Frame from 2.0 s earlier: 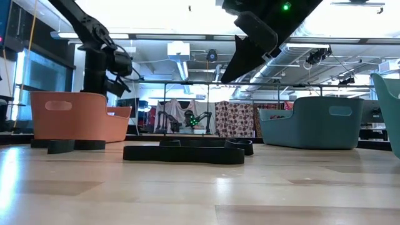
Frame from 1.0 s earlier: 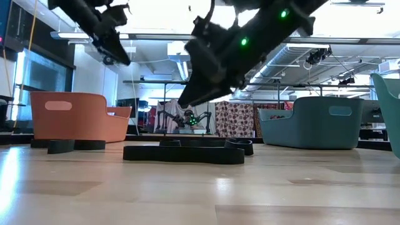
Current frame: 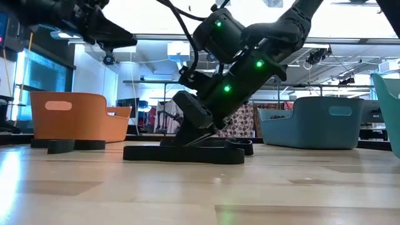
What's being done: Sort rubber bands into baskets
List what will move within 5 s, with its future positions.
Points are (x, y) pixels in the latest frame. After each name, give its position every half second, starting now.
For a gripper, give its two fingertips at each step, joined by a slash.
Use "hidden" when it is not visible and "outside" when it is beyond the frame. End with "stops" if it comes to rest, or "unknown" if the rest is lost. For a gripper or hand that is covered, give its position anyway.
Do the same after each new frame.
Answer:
short black rubber band: (170, 144) (167, 127) (150, 72) (151, 66) (151, 64) (148, 65) (142, 59) (124, 77) (106, 96) hidden hidden
robot's left gripper: (137, 43)/(133, 38) (132, 38)/(126, 32) (139, 61)/(132, 56) (148, 67)/(138, 56) (152, 67)/(144, 56) (148, 61)/(147, 61) (157, 58)/(157, 58) (138, 70)/(138, 70) (104, 94)/(104, 94) (99, 107)/(99, 107) (106, 101)/(109, 102)
robot's right gripper: (174, 147)/(178, 146) (174, 129)/(174, 129) (160, 75)/(160, 75) (160, 66)/(160, 66) (161, 66)/(161, 66) (159, 65)/(159, 65) (155, 65)/(164, 65) (163, 76)/(176, 74) (163, 98)/(172, 99) (188, 123)/(196, 123) (211, 133)/(218, 132)

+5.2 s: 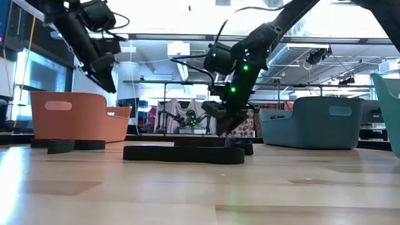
long black rubber band: (201, 143) (201, 143) (192, 138) (161, 95) (142, 74) (129, 75) (117, 79) (102, 78) (96, 76) (94, 90) hidden
robot's left gripper: (111, 92)/(115, 93) (120, 77)/(122, 76) (132, 63)/(131, 61) (125, 30)/(125, 29) outside outside outside stops
robot's right gripper: (219, 136)/(226, 134) (222, 144)/(228, 143) (214, 137)/(215, 137) (167, 85)/(167, 85) (142, 55)/(142, 55) (112, 48)/(112, 48) (114, 56)/(114, 56) (107, 63)/(107, 63) (109, 45)/(109, 45) (103, 74)/(103, 74) (97, 90)/(97, 90)

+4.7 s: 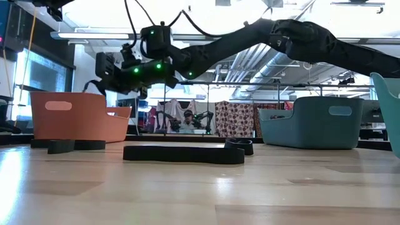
robot's left gripper: outside outside outside outside outside outside outside outside outside (107, 26)/(107, 26) (99, 42)/(99, 42)
robot's right gripper: (100, 83)/(100, 83) (93, 89)/(98, 92) (90, 88)/(99, 94) (102, 84)/(102, 84) (94, 91)/(94, 91) (97, 96)/(97, 96) (102, 101)/(102, 101) (99, 117)/(99, 117) (138, 94)/(138, 94) (154, 101)/(154, 101) (164, 103)/(164, 103)

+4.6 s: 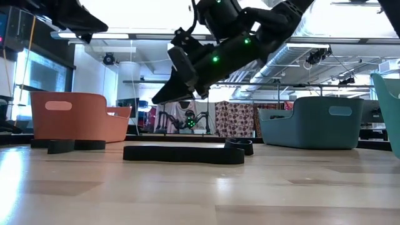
short black rubber band: (61, 146) (61, 146) (61, 146) (61, 146) (66, 146) (76, 147) (76, 147) (76, 147) (78, 137) (108, 85) (93, 86)
robot's left gripper: (107, 29)/(107, 29) (97, 51)/(97, 51) (76, 95)/(76, 95) (67, 130)/(50, 132) (71, 145)/(46, 152) (78, 130)/(77, 130) (87, 124)/(79, 126) (87, 139)/(66, 142) (74, 148)/(73, 148) (108, 90)/(108, 90) (96, 82)/(96, 82)
robot's right gripper: (154, 102)/(154, 102) (172, 100)/(172, 100) (197, 72)/(197, 72) (198, 71)/(198, 71) (198, 72)/(198, 72) (198, 72)/(198, 72) (198, 73)/(198, 73) (199, 74)/(199, 74) (199, 75)/(199, 75) (201, 80)/(201, 80) (201, 80)/(201, 80)

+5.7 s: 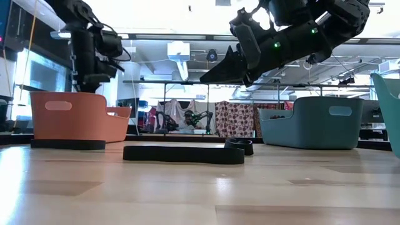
short black rubber band: (239, 148) (239, 148) (239, 148) (239, 148) (239, 148) (239, 148) (239, 147) (207, 116) (167, 83) (142, 79) (121, 82)
robot's left gripper: (89, 107)/(89, 107) (89, 115)/(90, 116) (110, 97)/(113, 98) (129, 68)/(131, 67) (131, 55)/(131, 51) (130, 51)/(128, 46) (129, 52)/(125, 47) (128, 32)/(122, 25) (122, 17)/(120, 12) (102, 23)/(105, 19) (90, 20)/(94, 17)
robot's right gripper: (201, 81)/(201, 81) (201, 82)/(201, 82) (208, 87)/(211, 88) (237, 118)/(240, 117) (239, 146)/(243, 142) (241, 148)/(244, 144) (240, 147)/(242, 146) (214, 121)/(214, 121) (172, 75)/(172, 75) (127, 70)/(127, 70) (103, 74)/(103, 74)

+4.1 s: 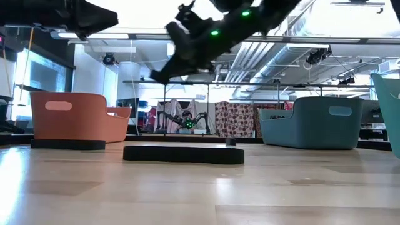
short black rubber band: (159, 77) (138, 80) (117, 82) (99, 86) (95, 94) hidden hidden hidden hidden hidden hidden
robot's left gripper: (119, 21)/(118, 16) (98, 21)/(102, 18) (90, 21)/(94, 17) (90, 22)/(94, 19) (91, 22)/(94, 19) (91, 23)/(95, 20) (92, 25)/(96, 22) stops
robot's right gripper: (162, 76)/(162, 76) (121, 71)/(121, 71) (102, 75)/(102, 75) (99, 81)/(100, 81) (96, 90)/(98, 91) (90, 86)/(100, 92) (103, 74)/(104, 74) (112, 98)/(112, 98) (162, 96)/(162, 96) (213, 110)/(213, 110) (223, 127)/(233, 127)

